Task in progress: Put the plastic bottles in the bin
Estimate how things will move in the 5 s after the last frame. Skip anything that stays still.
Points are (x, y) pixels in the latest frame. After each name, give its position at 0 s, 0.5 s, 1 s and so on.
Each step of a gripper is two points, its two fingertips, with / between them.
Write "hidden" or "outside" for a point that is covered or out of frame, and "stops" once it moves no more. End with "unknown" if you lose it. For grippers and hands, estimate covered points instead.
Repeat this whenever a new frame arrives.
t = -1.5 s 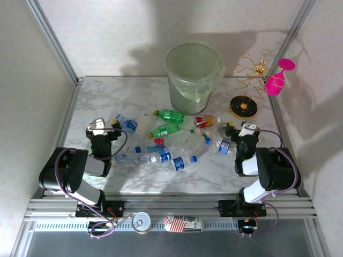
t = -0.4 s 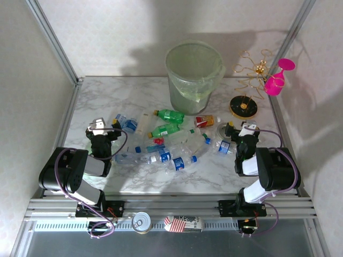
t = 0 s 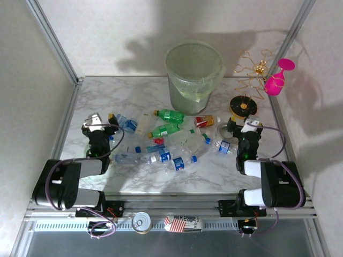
clear water bottle with blue label: (222, 146) (222, 146) (222, 146) (220, 147) (219, 148) (217, 149) (216, 148) (212, 114) (206, 60) (195, 65) hidden
robot's left gripper: (90, 121)/(109, 115) (93, 114)/(106, 103) (137, 124)/(151, 117) (157, 117)/(172, 112) (155, 116)/(169, 111) (157, 118)/(172, 113) (145, 114)/(158, 106) (126, 110)/(138, 100) (124, 115)/(136, 106) (117, 118)/(130, 109) (113, 120)/(129, 112)
robot's right gripper: (235, 117)/(254, 121) (226, 107)/(244, 113) (214, 127)/(232, 133) (211, 136)/(229, 139) (209, 142)/(227, 146) (211, 147)/(224, 149) (211, 146)/(222, 147) (209, 113)/(218, 114) (201, 59)/(211, 60) (188, 61)/(198, 62) (187, 52)/(205, 53)

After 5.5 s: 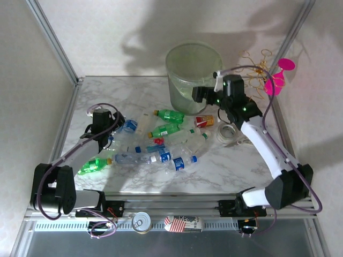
clear bottle with pale blue label: (116, 126) (116, 126) (116, 126) (115, 124) (114, 121) (114, 100) (148, 63) (184, 51) hidden hidden hidden
robot's left gripper: (102, 126)/(118, 117) (107, 130)/(123, 121) (106, 128)/(122, 120) (105, 129)/(120, 121) (110, 126)/(116, 123) (110, 105)/(116, 102) (145, 63)/(152, 62) (191, 49)/(198, 49) (196, 60)/(205, 59) (193, 54)/(209, 54) (159, 74)/(178, 75)
robot's right gripper: (195, 90)/(214, 90) (204, 109)/(223, 112) (204, 107)/(222, 110) (203, 108)/(221, 111) (200, 111)/(216, 113) (196, 109)/(212, 111) (195, 113)/(210, 114) (198, 116)/(213, 117) (199, 116)/(214, 118) (200, 117)/(215, 120) (198, 126)/(212, 133)

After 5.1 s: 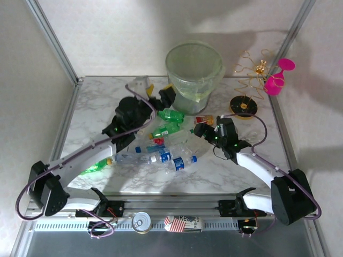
clear bottle with green neck band: (196, 143) (196, 143) (196, 143) (197, 143) (199, 139) (196, 105) (193, 70) (193, 71) (193, 71) (193, 72) hidden
robot's left gripper: (154, 85)/(172, 85) (135, 120)/(149, 113) (135, 120)/(148, 113) (136, 119)/(149, 111) (134, 118)/(147, 109) (126, 119)/(139, 109) (121, 124)/(133, 114) (109, 129)/(122, 118) (104, 132)/(116, 121) (102, 133)/(115, 121) (90, 133)/(103, 118)
robot's right gripper: (197, 129)/(210, 136) (191, 138)/(205, 148) (190, 140)/(203, 149) (194, 142)/(204, 149) (196, 141)/(205, 146) (198, 125)/(207, 128) (188, 76)/(200, 76) (187, 57)/(198, 57) (180, 55)/(197, 56) (177, 59)/(197, 58) (174, 98)/(192, 92)

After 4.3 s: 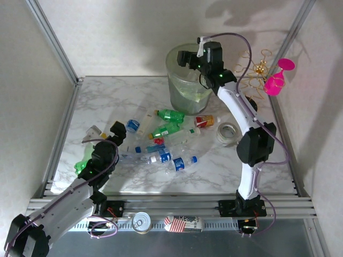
green bottle with yellow cap: (93, 165) (93, 165) (93, 165) (93, 165) (93, 165) (92, 163) (94, 165) (94, 166) (94, 168) (89, 161) (87, 125)
robot's left gripper: (104, 133)/(116, 122) (97, 131)/(110, 118) (77, 142)/(87, 124) (77, 158)/(83, 139) (82, 164)/(87, 145) (82, 159)/(85, 140) (81, 163)/(84, 143) (86, 180)/(87, 160) (91, 179)/(92, 160) (89, 174)/(90, 164) (77, 126)/(78, 116)
robot's right gripper: (181, 54)/(200, 55) (174, 81)/(193, 76) (177, 110)/(194, 104) (179, 110)/(197, 105) (181, 111)/(199, 106) (182, 112)/(200, 107) (183, 113)/(201, 109) (183, 118)/(201, 113) stops

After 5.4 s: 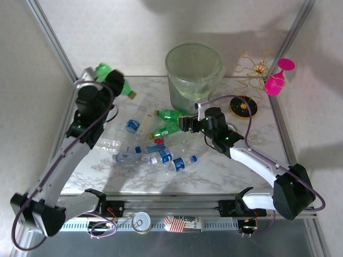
green bottle with yellow cap: (114, 81) (177, 48) hidden hidden hidden hidden hidden hidden hidden hidden hidden
robot's left gripper: (113, 78)/(118, 71) (177, 44)/(186, 41) (193, 58)/(202, 58) (187, 58)/(206, 58) (168, 60)/(188, 60) (138, 111)/(155, 107) (125, 124)/(139, 115) (109, 130)/(121, 118) (108, 131)/(120, 119) stops
robot's right gripper: (181, 118)/(198, 113) (186, 122)/(204, 118) (190, 128)/(208, 126) (193, 129)/(211, 128) (194, 128)/(211, 132) (196, 124)/(210, 133) (202, 116)/(210, 128) (203, 114)/(209, 127) (202, 114)/(207, 127) (202, 114)/(206, 125) (204, 117)/(208, 126)

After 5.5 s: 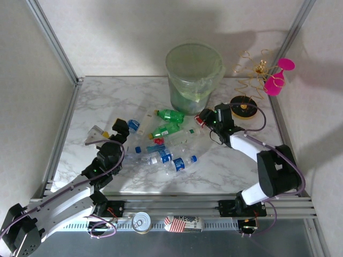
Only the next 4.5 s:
bottle with red and orange label: (207, 117) (205, 102) (202, 83) (197, 58) hidden hidden hidden hidden hidden hidden
robot's left gripper: (106, 131)/(117, 119) (108, 128)/(119, 116) (115, 126)/(127, 115) (112, 127)/(126, 117) (111, 130)/(125, 119) (103, 135)/(115, 123) (88, 146)/(98, 131) (92, 157)/(100, 140) (96, 153)/(104, 136) (97, 152)/(102, 140)
robot's right gripper: (203, 114)/(209, 120) (201, 114)/(207, 117) (199, 81)/(206, 82) (191, 59)/(199, 60) (186, 57)/(201, 60) (192, 59)/(210, 61) (195, 92)/(211, 92) (195, 106)/(211, 106) (195, 107)/(211, 106) (193, 109)/(210, 107)

